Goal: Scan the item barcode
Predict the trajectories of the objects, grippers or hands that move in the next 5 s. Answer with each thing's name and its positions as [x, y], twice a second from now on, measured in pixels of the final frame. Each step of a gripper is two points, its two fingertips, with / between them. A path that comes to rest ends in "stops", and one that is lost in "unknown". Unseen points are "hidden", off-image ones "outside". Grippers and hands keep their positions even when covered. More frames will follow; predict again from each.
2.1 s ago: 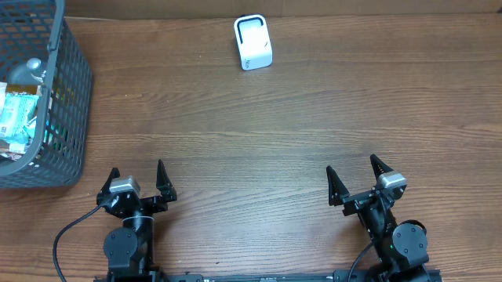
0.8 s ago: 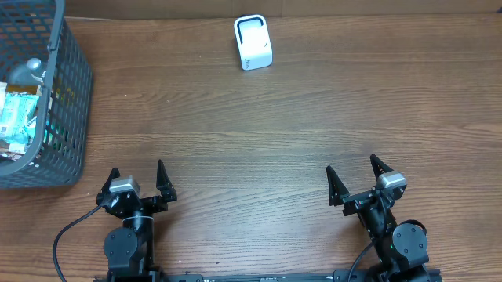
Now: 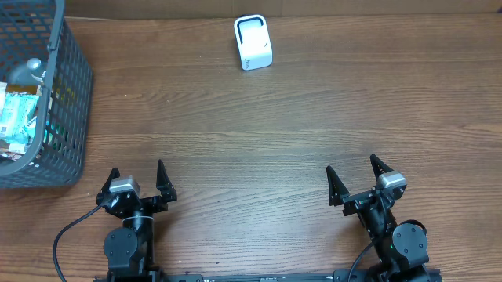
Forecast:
robot's left gripper: [119, 169]/[159, 161] [119, 169]/[159, 161] [119, 169]/[159, 161] [119, 169]/[159, 161] [119, 169]/[159, 161] [119, 169]/[159, 161] [118, 169]/[158, 161] [115, 167]/[156, 158] [114, 166]/[155, 157] [88, 155]/[140, 152] [71, 163]/[132, 168]

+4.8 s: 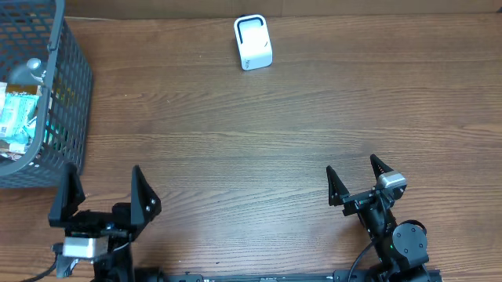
robot's left gripper: [74, 161]/[133, 163] [73, 162]/[133, 167] [76, 160]/[136, 164] [80, 158]/[138, 162] [91, 155]/[145, 157] [111, 108]/[161, 113] [146, 96]/[185, 95] [148, 104]/[187, 102] [153, 109]/[184, 107] [153, 110]/[184, 108] [150, 112]/[188, 109]

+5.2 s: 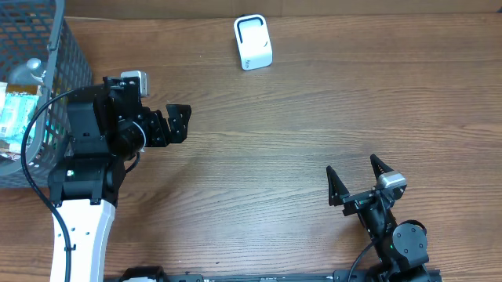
small jar with green lid: [45, 137] [45, 137] [45, 137] [45, 137] [45, 137] hidden [45, 137] [45, 137] [47, 139] [49, 141] [31, 129]
robot's left gripper: [150, 112]/[188, 109] [150, 112]/[188, 109] [151, 115]/[184, 112] [139, 117]/[179, 111] [143, 116]/[173, 110] [71, 64]/[120, 44] outside [1, 138]/[34, 106] [36, 152]/[66, 124] [45, 151]/[68, 130] [44, 148]/[63, 130]

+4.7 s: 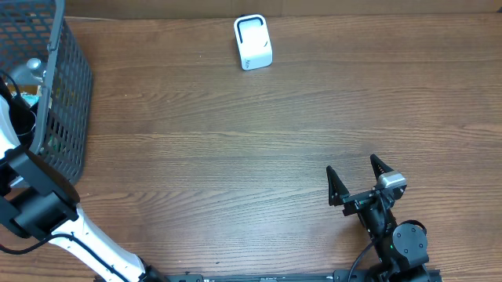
small jar with green lid: [49, 142] [19, 121] [67, 66] [115, 11] [181, 63] [248, 115] [259, 137] [257, 143] stops
robot's left gripper: [47, 150]/[66, 133] [13, 123]/[34, 104] outside [85, 21]/[114, 9] [213, 70]/[242, 68] [245, 113]/[270, 108] [244, 136]/[264, 126] [242, 143]/[265, 130] [234, 124]/[270, 119] [248, 115]/[274, 138] [245, 129]/[267, 152]

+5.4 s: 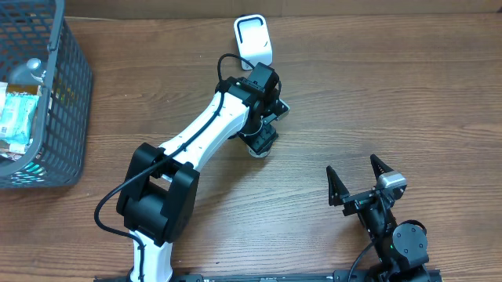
small jar with green lid: [259, 145] [256, 143] [250, 141] [251, 139] [250, 139] [254, 137] [263, 136] [274, 138] [284, 141] [287, 144] [292, 147]
robot's left gripper: [249, 133]/[265, 147] [243, 136]/[265, 139] [237, 135]/[260, 136] [238, 133]/[261, 133] [236, 136]/[260, 136] [241, 130]/[265, 128] [251, 137]/[275, 131] [260, 136]/[284, 129] [271, 141]/[295, 134] [274, 143]/[298, 136] [281, 146]/[304, 139]

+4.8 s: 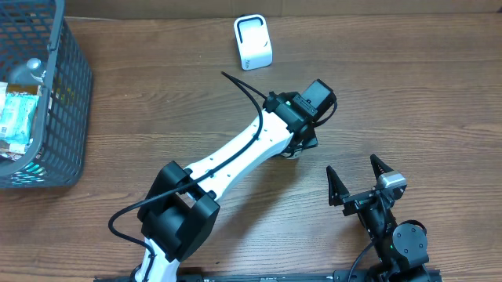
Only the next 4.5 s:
robot's left gripper: [278, 145]/[301, 139] [282, 145]/[306, 138] [278, 150]/[301, 144] [272, 152]/[296, 146] [265, 152]/[301, 145] [184, 78]/[226, 62] [30, 93]/[59, 52] outside/[4, 72] outside/[8, 77] outside/[8, 83]

